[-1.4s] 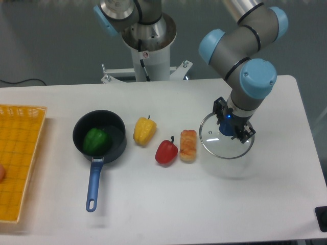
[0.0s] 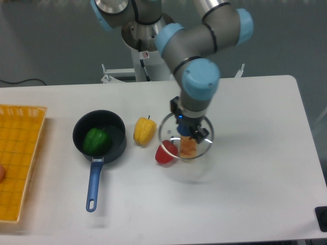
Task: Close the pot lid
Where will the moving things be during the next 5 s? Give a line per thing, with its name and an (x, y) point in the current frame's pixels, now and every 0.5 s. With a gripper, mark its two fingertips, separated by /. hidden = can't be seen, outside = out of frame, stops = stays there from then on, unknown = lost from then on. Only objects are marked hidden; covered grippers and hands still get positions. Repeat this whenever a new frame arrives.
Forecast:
glass lid with blue knob: (185, 136) (144, 134) (117, 131) (101, 127) (99, 127) (99, 129) (100, 130) stops
gripper: (192, 136)/(181, 123) (147, 136)/(137, 123) (119, 133)/(110, 119) (102, 129)/(93, 116) (99, 128)/(91, 115) (100, 130)/(92, 117) (100, 132)/(92, 119) stops

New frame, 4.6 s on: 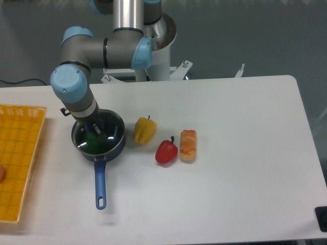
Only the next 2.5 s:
gripper: (99, 134)/(91, 120) (100, 135)/(90, 118) (100, 136)/(87, 115) (104, 131)/(91, 110) (173, 132)/(154, 113) (239, 132)/(222, 110)

